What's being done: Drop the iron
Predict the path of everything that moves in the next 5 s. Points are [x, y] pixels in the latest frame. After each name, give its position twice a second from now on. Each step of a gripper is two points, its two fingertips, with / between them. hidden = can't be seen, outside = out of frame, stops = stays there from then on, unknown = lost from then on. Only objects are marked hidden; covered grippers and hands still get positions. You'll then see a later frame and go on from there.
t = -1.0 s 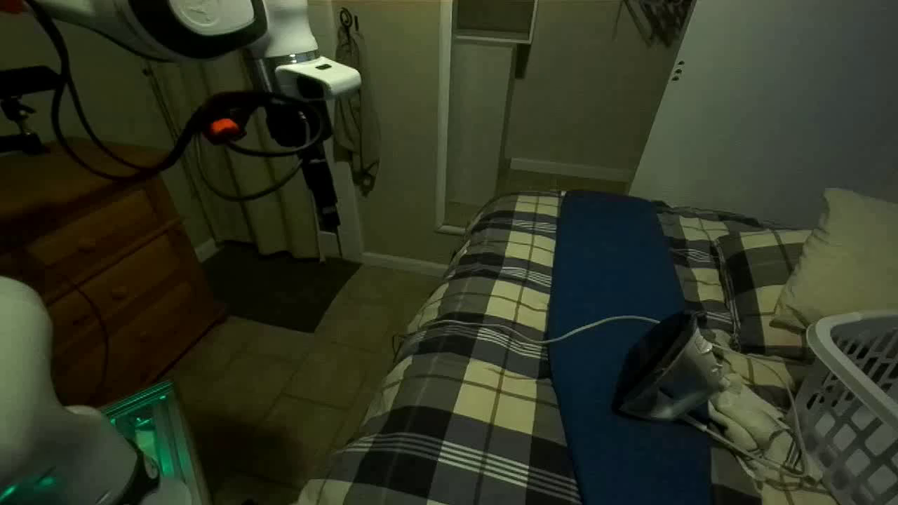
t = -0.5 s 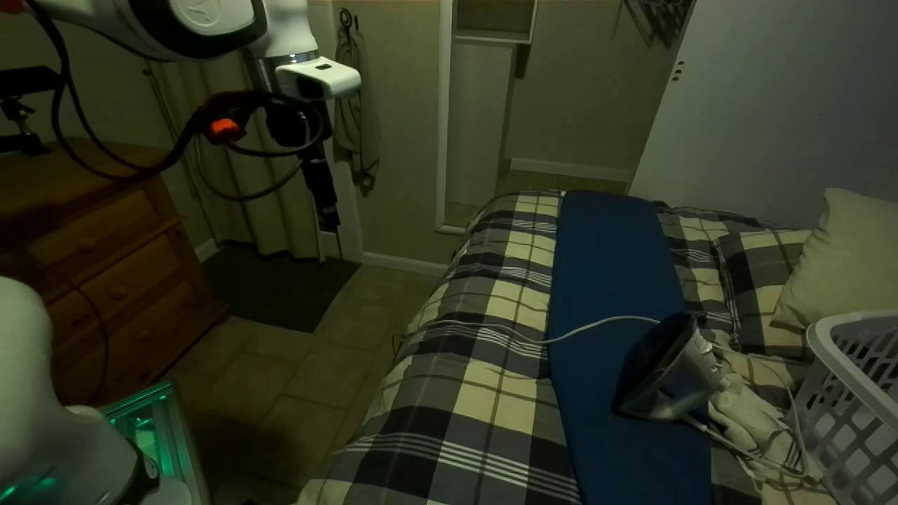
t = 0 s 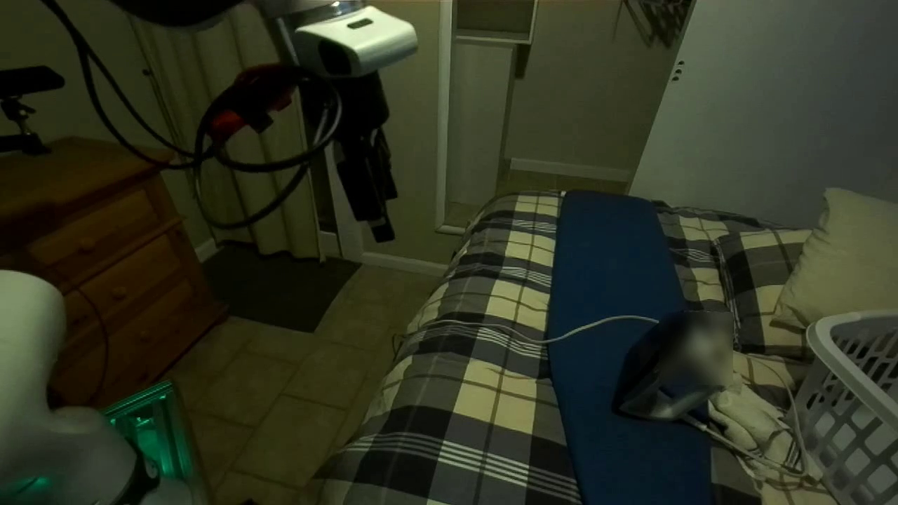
gripper: [391, 238]/[396, 200] [448, 219]/[449, 180] [449, 219]/[450, 180] [625, 208]/[614, 152] [778, 287]/[735, 233] [807, 300]/[760, 250] [809, 299]/[761, 248] [782, 328]/[743, 273] [785, 349]/[740, 299] [774, 361]/[729, 317] [776, 352]/[734, 307]

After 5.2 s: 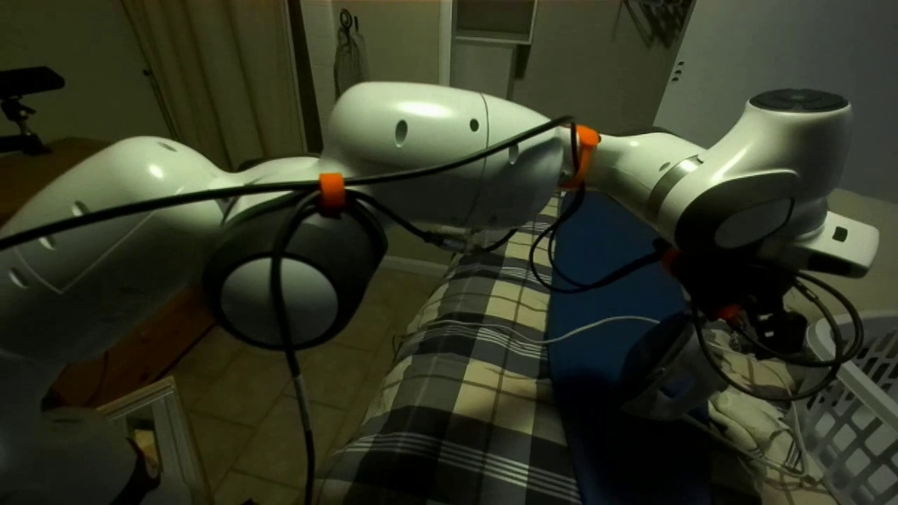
gripper: [765, 356]/[726, 311] [745, 366]/[711, 321] [727, 367]/[697, 323] [719, 366]/[695, 326] [714, 370]/[690, 324] [723, 361]/[701, 315] [713, 371]/[695, 325] [706, 371]/[693, 335] [704, 371]/[693, 341] [702, 368]/[694, 345] [691, 363]/[683, 341]

